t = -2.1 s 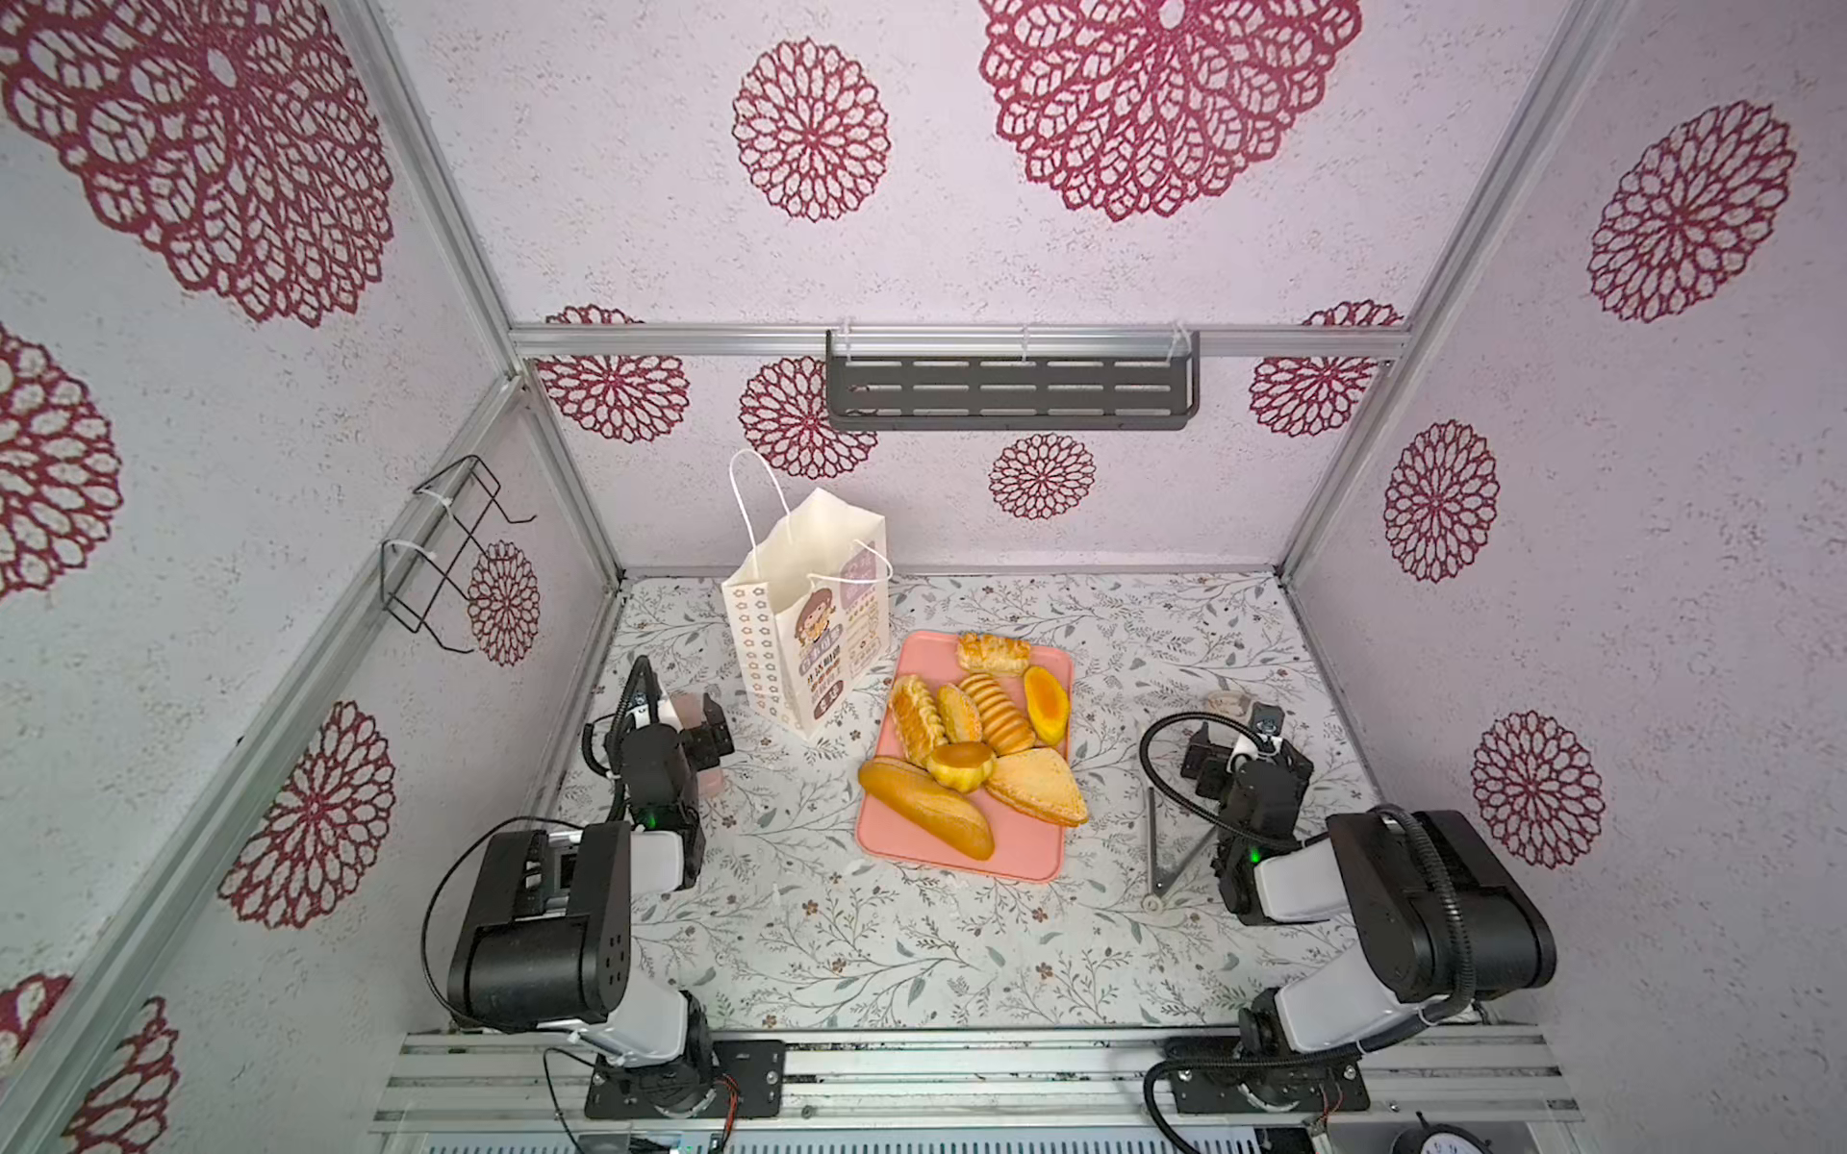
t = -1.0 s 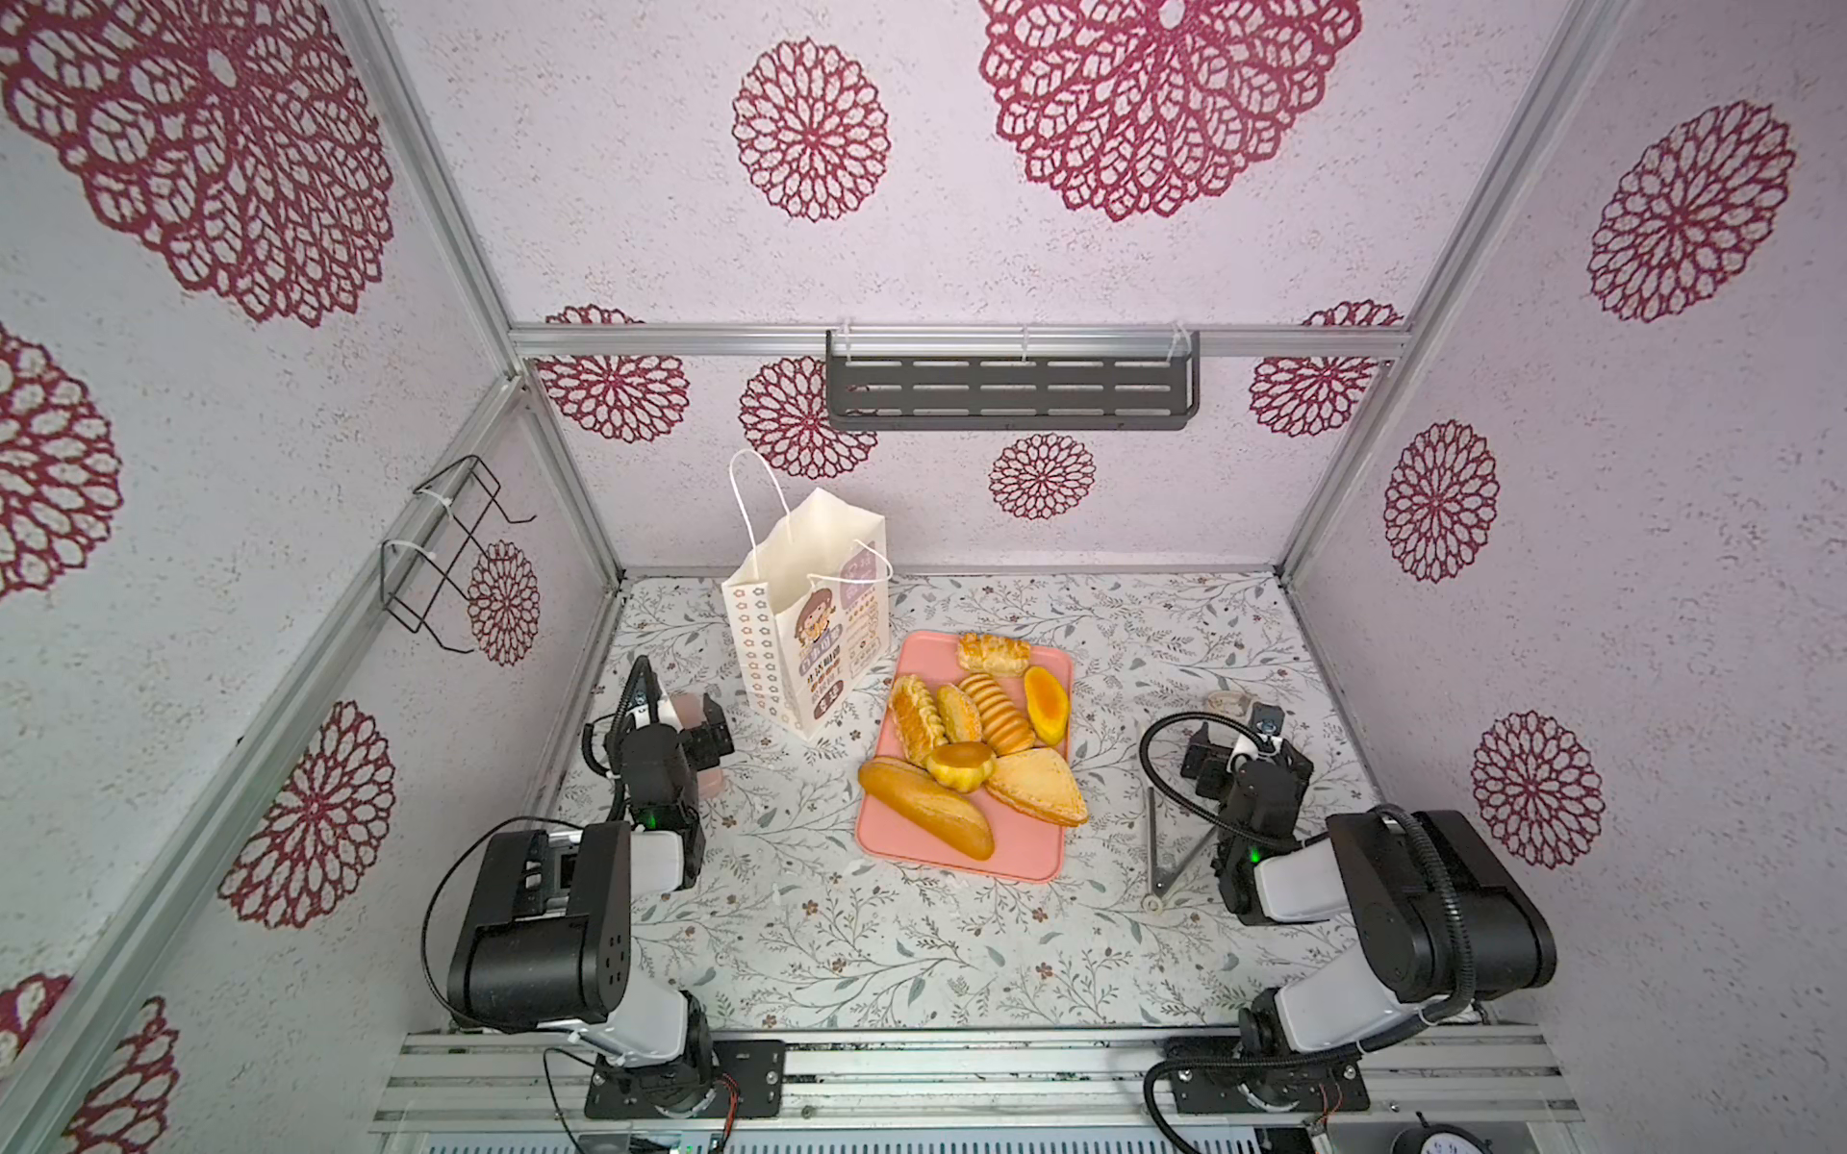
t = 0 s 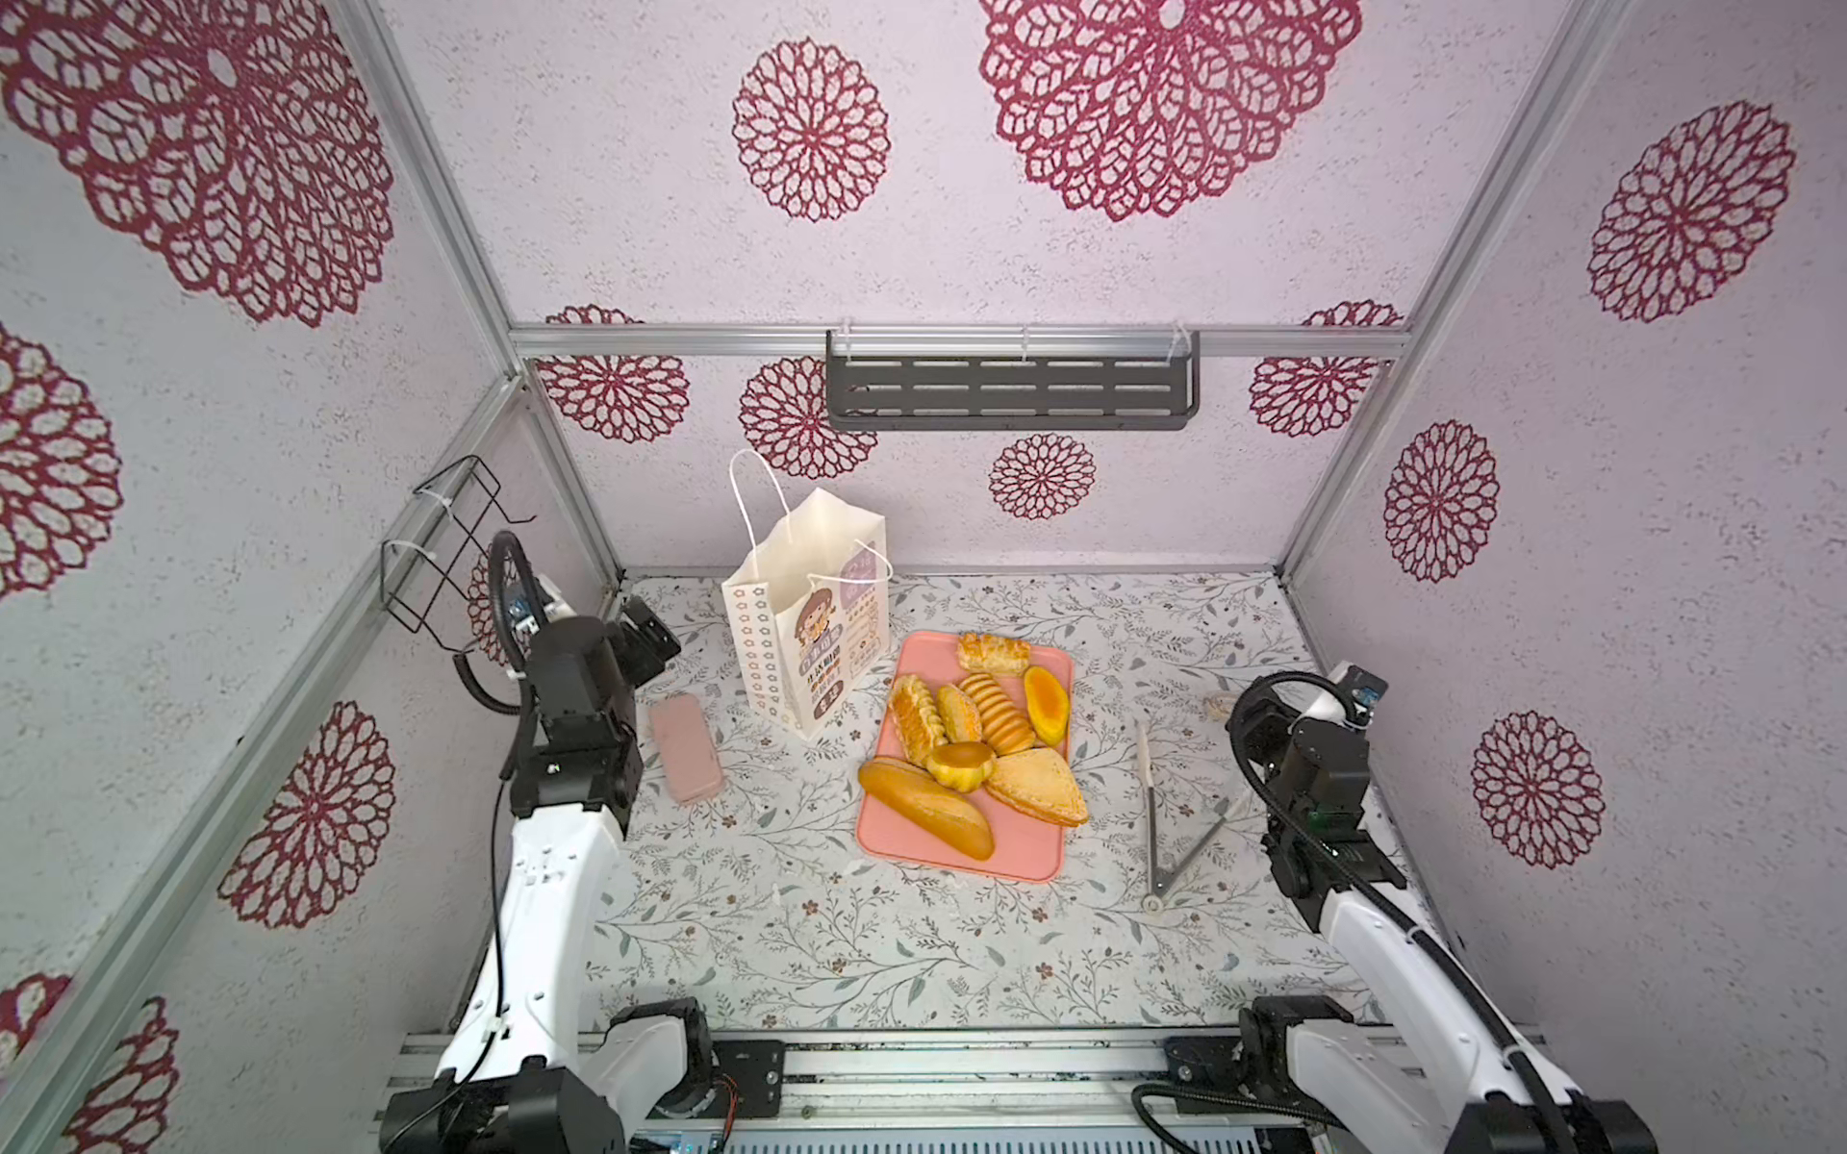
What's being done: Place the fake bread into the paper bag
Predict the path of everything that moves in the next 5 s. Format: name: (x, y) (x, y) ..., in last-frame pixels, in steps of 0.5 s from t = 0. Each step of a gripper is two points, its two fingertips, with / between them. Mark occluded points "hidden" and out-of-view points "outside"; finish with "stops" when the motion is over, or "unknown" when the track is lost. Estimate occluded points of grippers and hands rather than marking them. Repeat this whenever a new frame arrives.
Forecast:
white paper bag: (808, 609) (808, 609) (808, 609) (810, 604) (797, 645) (778, 703) (763, 731) (752, 740) stops
robot's left gripper: (567, 649)/(639, 603) (656, 539)/(729, 516) (730, 547)/(787, 541) (764, 562)/(765, 562) (734, 596)/(737, 595) (722, 672)/(725, 672) (710, 704)/(713, 703) (660, 729)/(737, 700) (607, 691)/(697, 656) (609, 744)/(695, 703) (618, 741)/(699, 697)
robot's right gripper: (1255, 682)/(1311, 712) (1108, 691)/(1153, 700) (1092, 718)/(1125, 723) (1092, 724)/(1123, 730) (1090, 724)/(1122, 730) (1096, 722)/(1136, 731) (1127, 740)/(1189, 760) (1166, 799)/(1238, 835) (1148, 826)/(1216, 861) (1141, 826)/(1212, 859) (1142, 812)/(1208, 840)

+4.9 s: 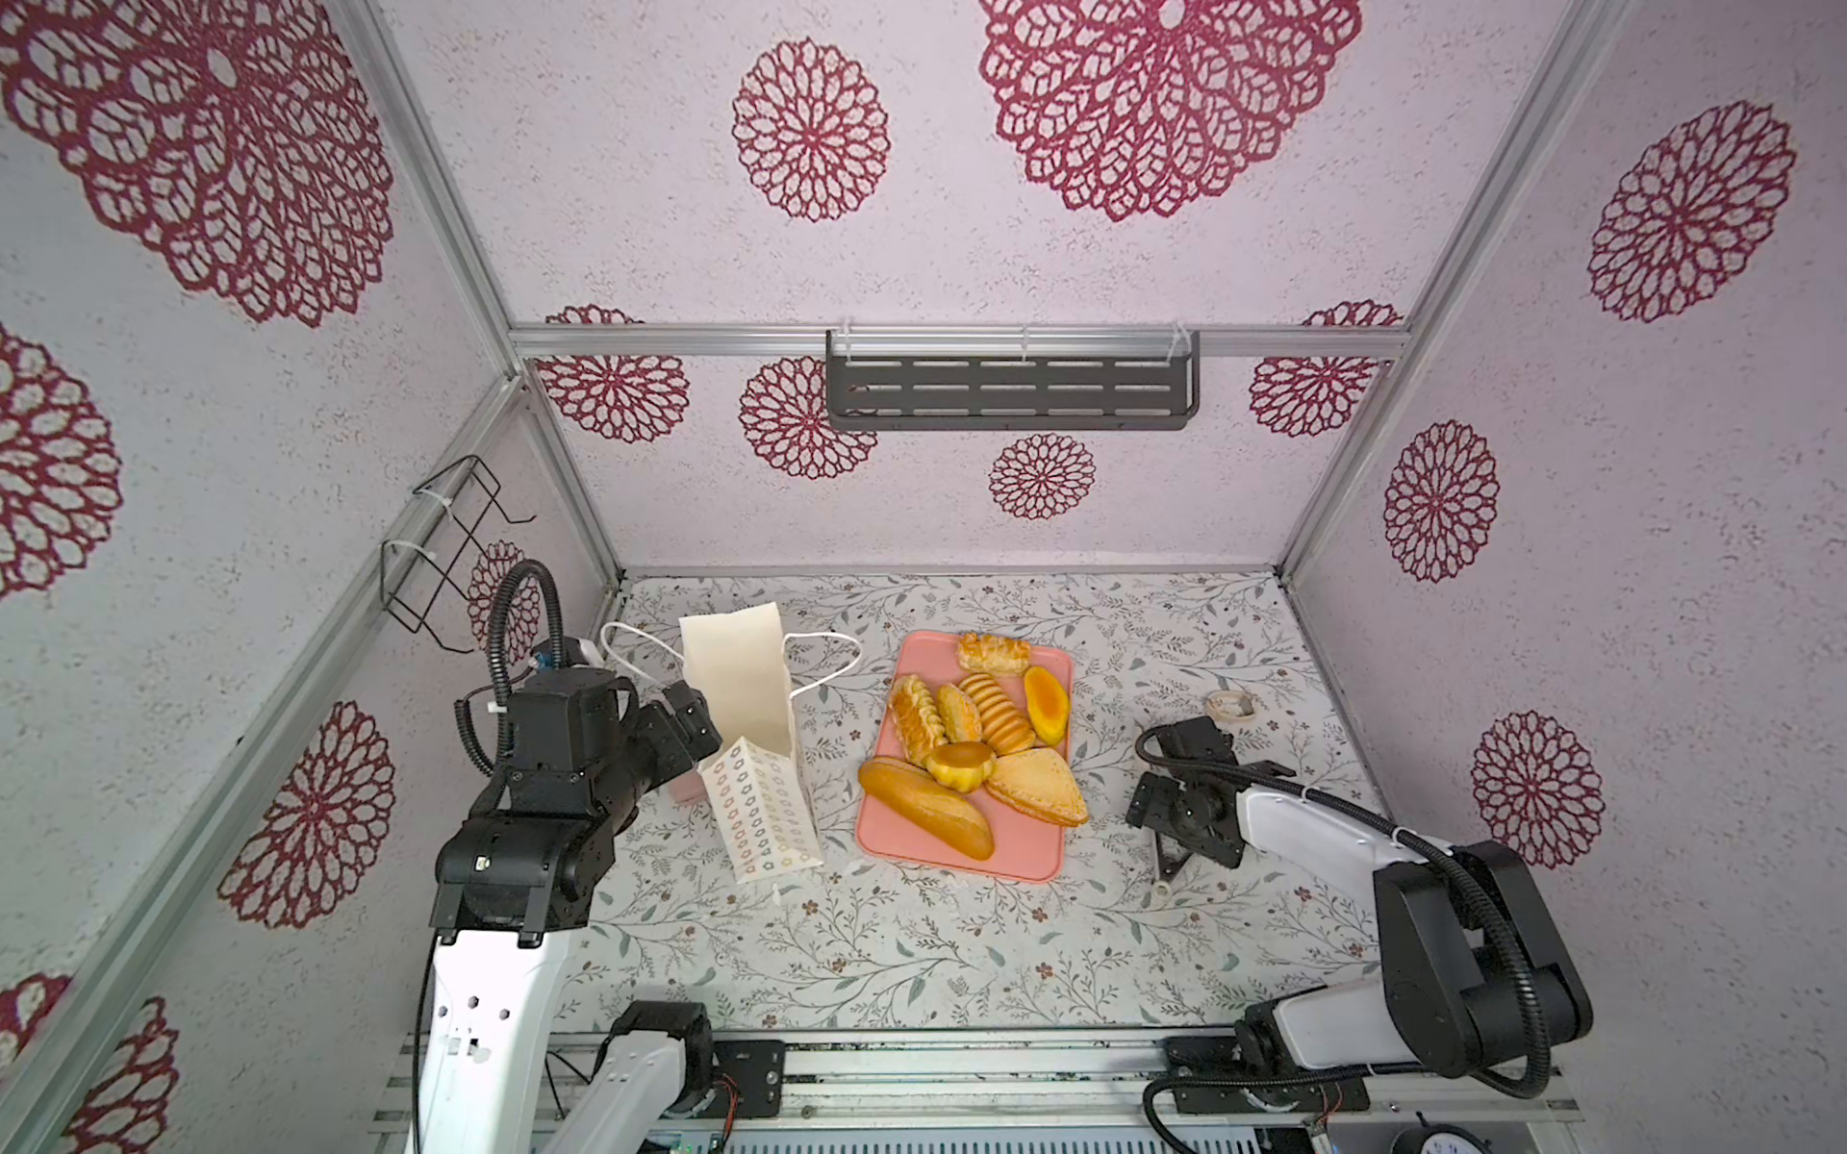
tongs with white tips: (1177, 808) (1177, 808) (1184, 802) (1196, 782) (1161, 757) (1080, 733) (1041, 722) (1012, 718) stops
robot's right gripper: (1142, 813)/(1208, 842) (1140, 816)/(1209, 846) (1150, 818)/(1202, 841) (1171, 799)/(1202, 811) (1120, 767)/(1146, 770) (1049, 761)/(1078, 759) (1017, 741)/(1051, 735) (996, 733)/(1030, 725) (989, 749)/(1023, 739) stops

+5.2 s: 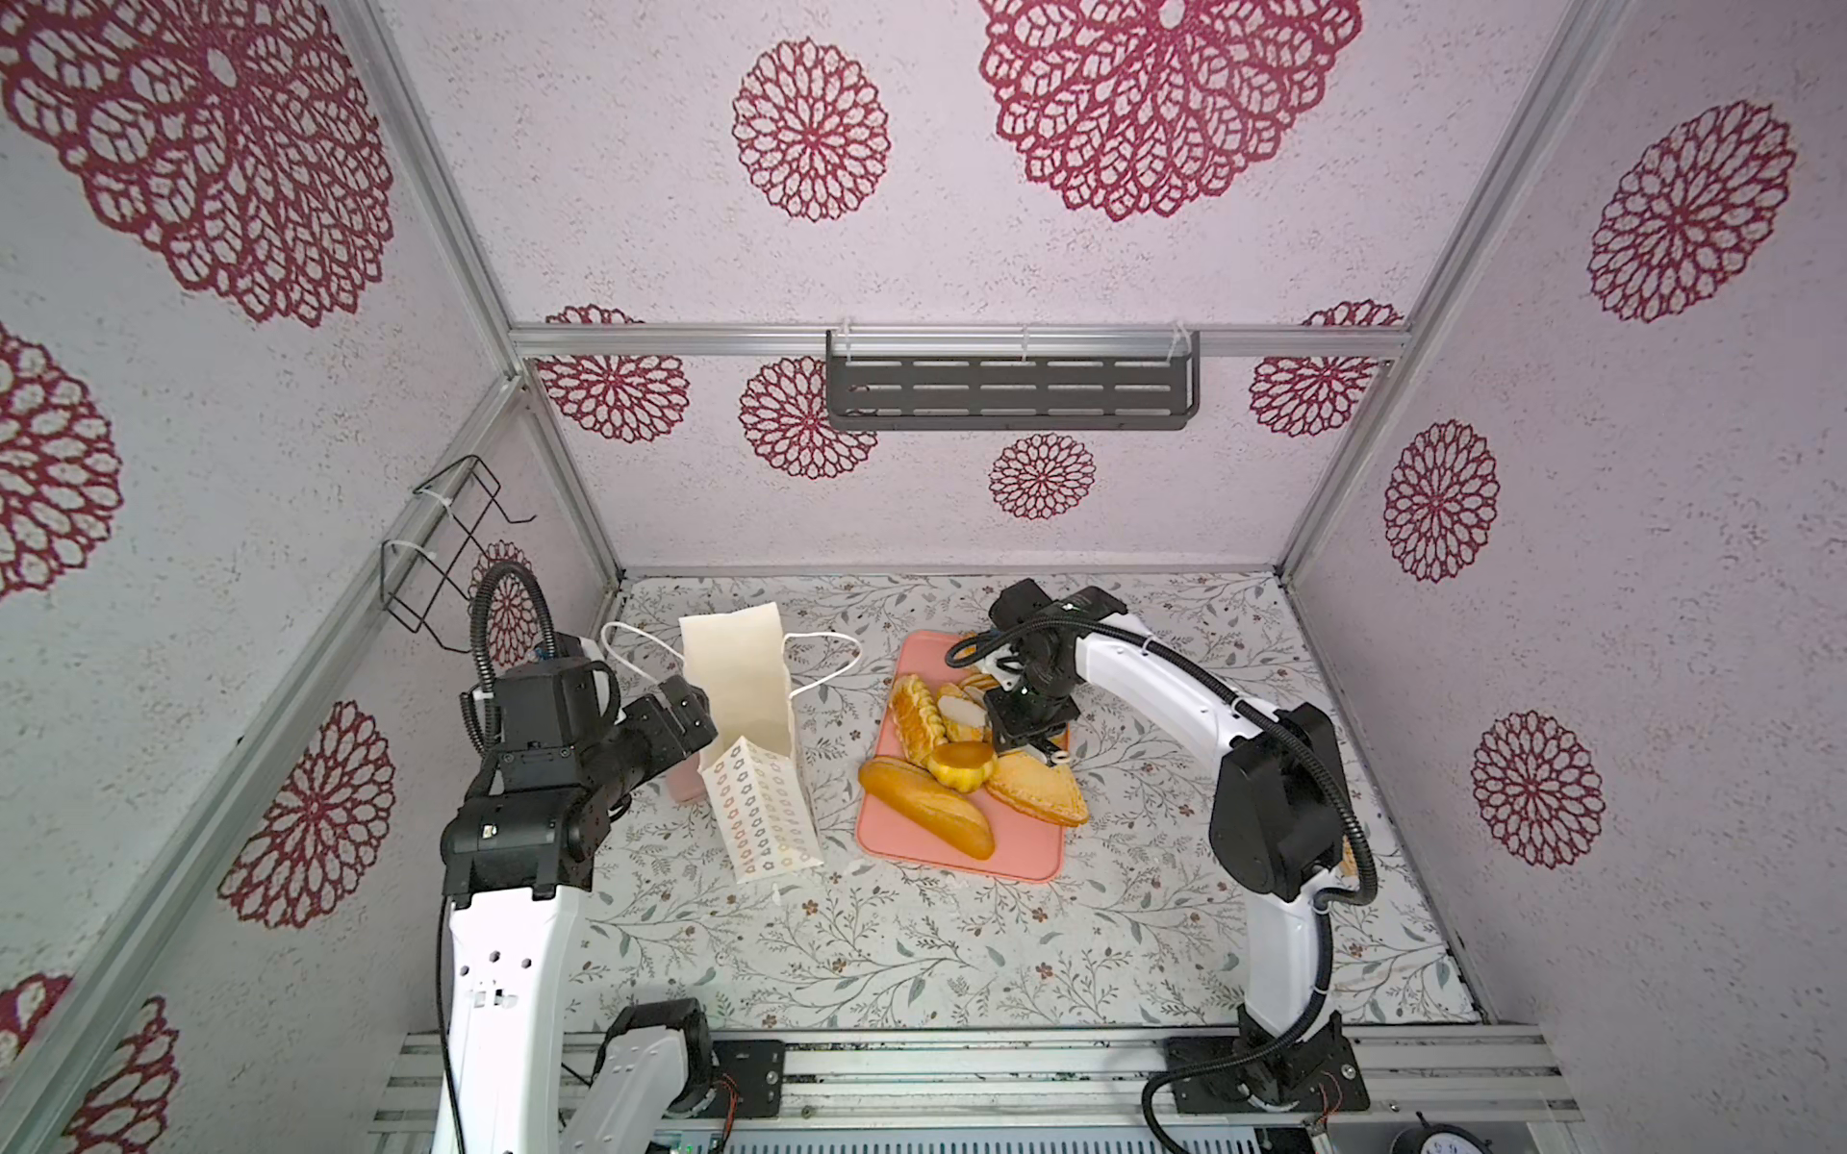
tongs with white tips: (1007, 727) (1026, 692) (984, 631) (894, 590) (846, 643) (848, 668) (857, 672) (899, 643) (980, 653) (1046, 688) (1049, 692)
golden wedge bread: (958, 710) (972, 671) (910, 591) (801, 538) (760, 607) (763, 650) (754, 721) (755, 758) (764, 756) (771, 756) hidden
robot's left gripper: (626, 742)/(702, 696) (656, 727)/(701, 700) (675, 715)/(692, 704) (677, 720)/(698, 706) (691, 723)/(695, 721) (693, 702)/(695, 701) (691, 706)/(693, 705) (701, 705)/(703, 703) (705, 702)/(707, 700) (701, 701)/(703, 700) (687, 694)/(689, 692)
robot's right gripper: (999, 747)/(1018, 741) (1015, 707)/(1032, 702) (990, 630)/(1006, 628) (865, 606)/(879, 600) (829, 670)/(844, 663) (844, 693)/(860, 684) (838, 706)/(868, 688) (845, 685)/(875, 669) (1013, 632)/(1044, 628) (1025, 709)/(1055, 707) (1027, 707)/(1057, 705)

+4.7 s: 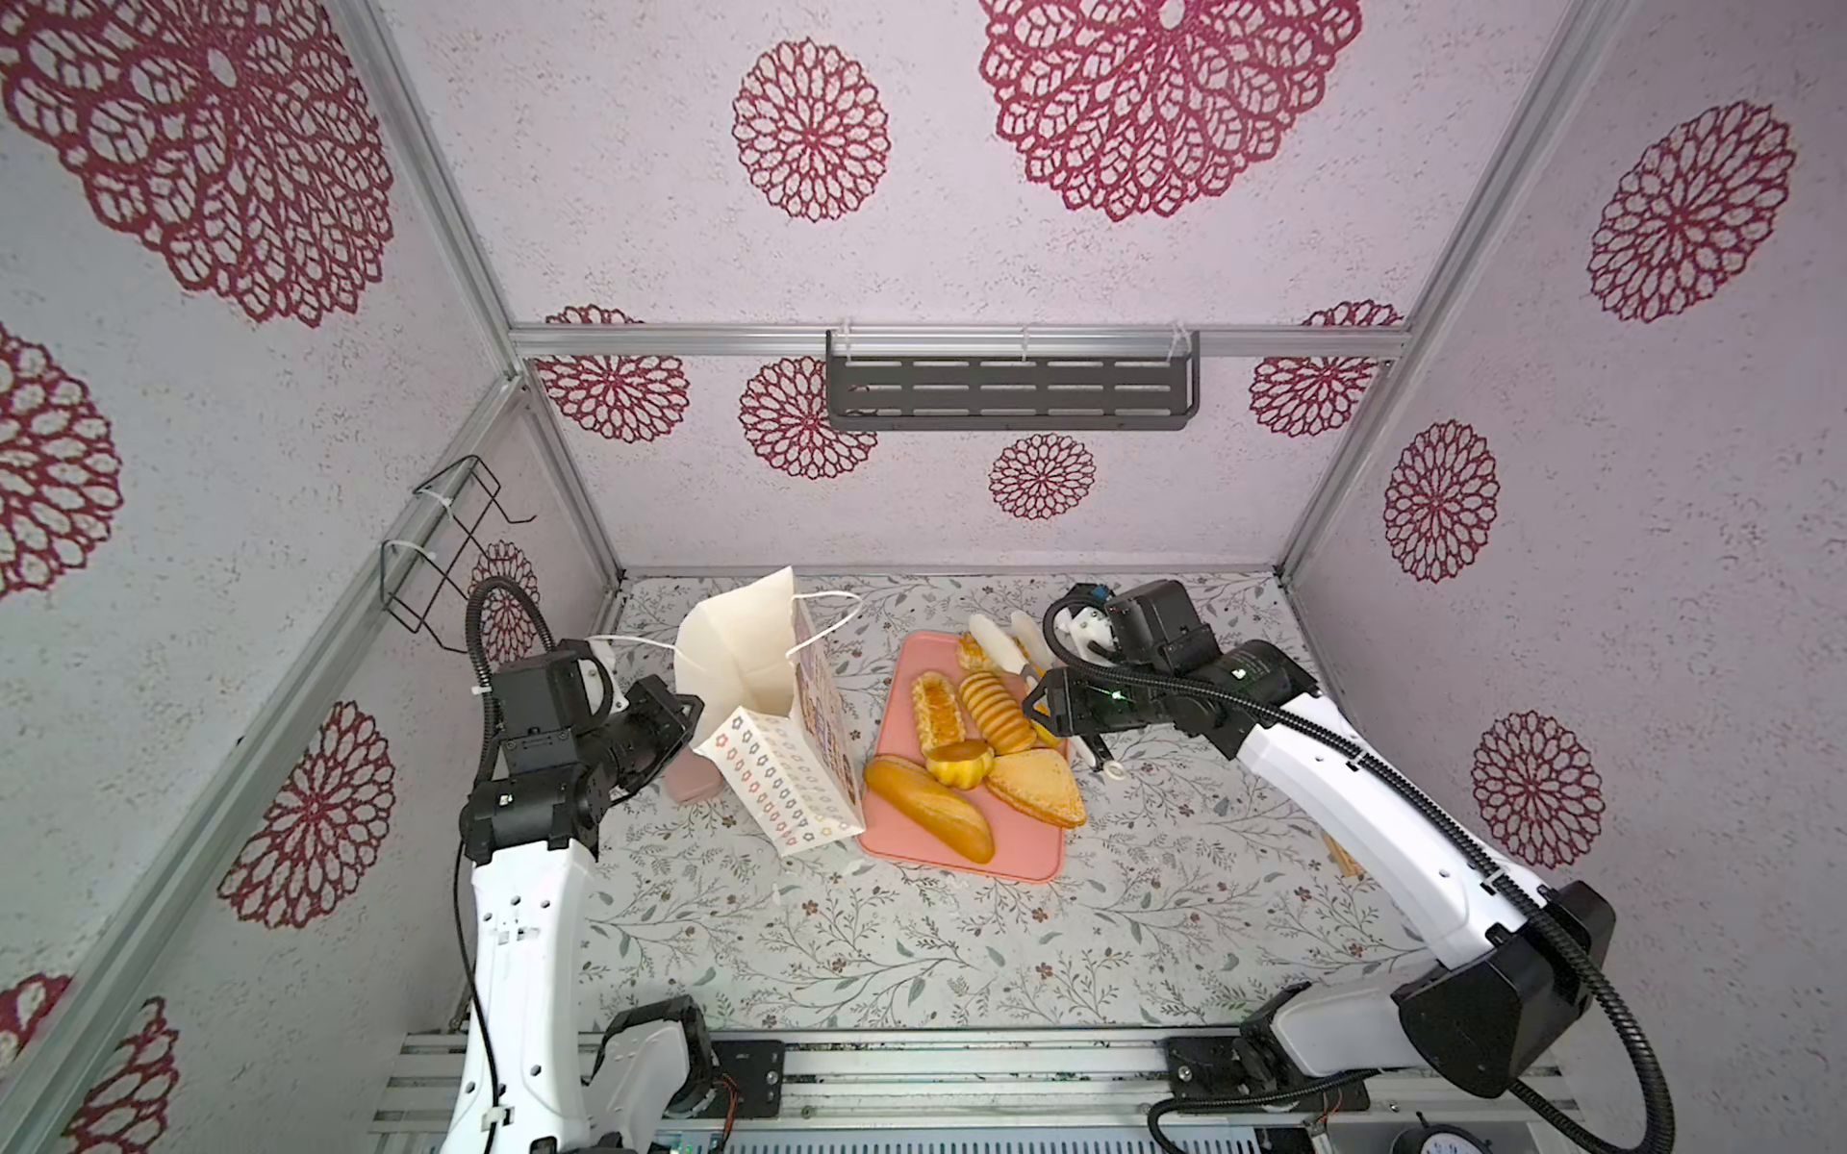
tongs with white tips: (1048, 687) (1050, 695) (1059, 758) (1058, 783) (1095, 787) (1116, 816) (1109, 835) (1103, 842) (1116, 830) (1129, 805) (1095, 722)
pale triangular bread slice: (1036, 785) (1036, 785) (1034, 787) (1033, 788) (1033, 786) (1033, 785) (1033, 785) (1033, 782) (1038, 765) (1045, 728) (1005, 626)
robot's left gripper: (697, 704)/(698, 702) (691, 704)/(693, 702) (688, 721)/(698, 711) (667, 736)/(714, 698) (629, 723)/(696, 680) (614, 726)/(688, 683) (632, 739)/(704, 695) (638, 738)/(708, 695) (638, 737)/(708, 694) (643, 733)/(707, 692) (679, 730)/(731, 700)
robot's right gripper: (1026, 707)/(1056, 705) (1030, 714)/(1060, 712) (1039, 794)/(1069, 795) (1027, 807)/(1057, 809) (1064, 803)/(1098, 805) (1094, 840)/(1135, 847) (1088, 860)/(1130, 870) (1078, 868)/(1114, 879) (1089, 862)/(1108, 869) (1101, 824)/(1116, 829) (1103, 736)/(1117, 740)

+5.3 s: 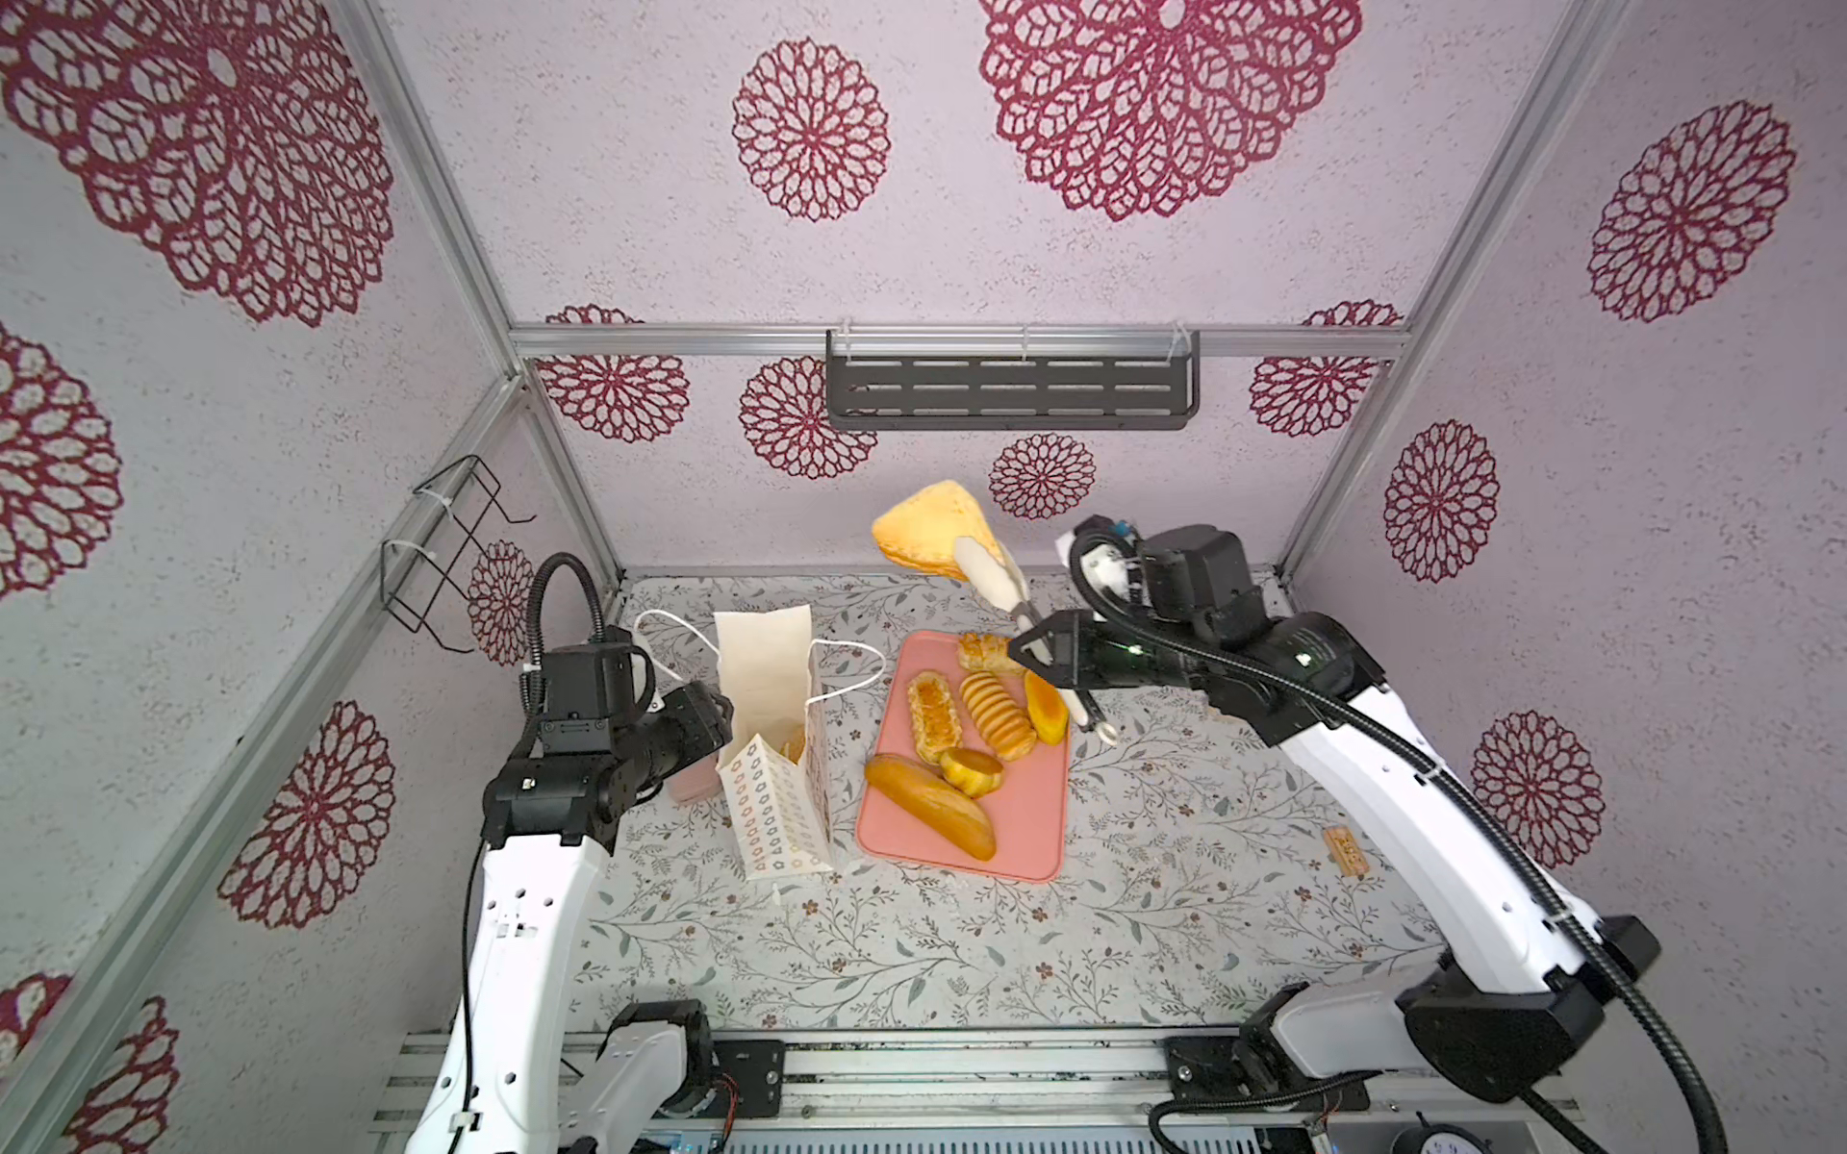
tongs with white tips: (1036, 638) (974, 662) (913, 687) (899, 697) (899, 685) (942, 657) (1100, 718) (1093, 786) (1075, 815) (1049, 818) (1030, 817)
pale triangular bread slice: (938, 531) (868, 574) (799, 617) (795, 635) (785, 686) (761, 751) stops
robot's right gripper: (1010, 650)/(1025, 651) (897, 689)/(914, 682) (895, 706)/(912, 695) (897, 714)/(913, 702) (882, 717)/(913, 693) (908, 678)/(941, 659) (1076, 733)/(1109, 731) (1064, 809)/(1094, 812) (1041, 833)/(1073, 844) (1022, 841)/(1057, 854) (999, 843)/(1039, 853)

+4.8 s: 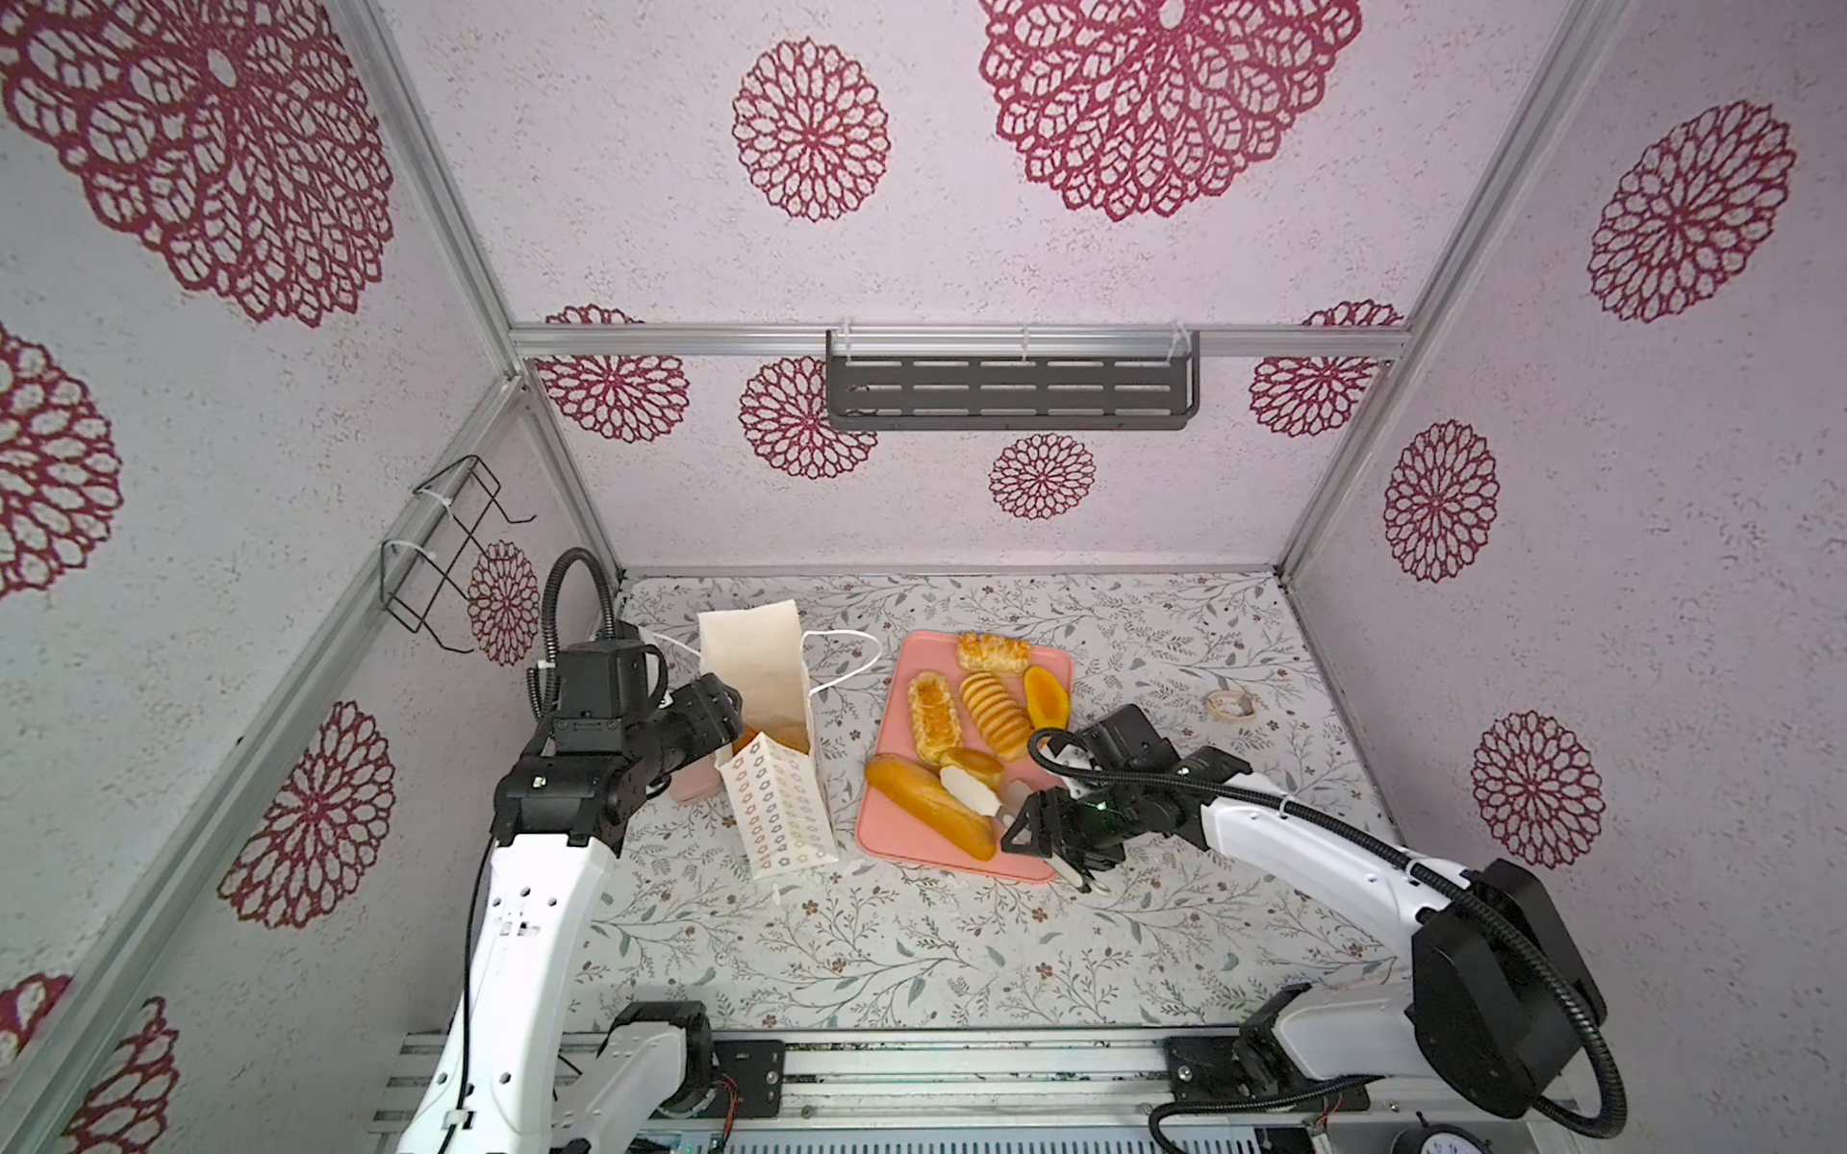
tongs with white tips: (1033, 819) (1024, 813) (1015, 806) (1026, 801) (1044, 786) (975, 708) (893, 652) (847, 654) (842, 667) stops
round yellow bun: (970, 770) (970, 770) (970, 770) (975, 763) (985, 737) (904, 638) (815, 578) (768, 596) (765, 616) (776, 676) (779, 739)
robot's right gripper: (1004, 846)/(1043, 857) (996, 844)/(1037, 854) (987, 834)/(1026, 844) (998, 831)/(1027, 839) (1020, 818)/(1043, 824) (1001, 701)/(1024, 704) (868, 666)/(891, 663) (824, 680)/(848, 677) (828, 699)/(853, 695) stops

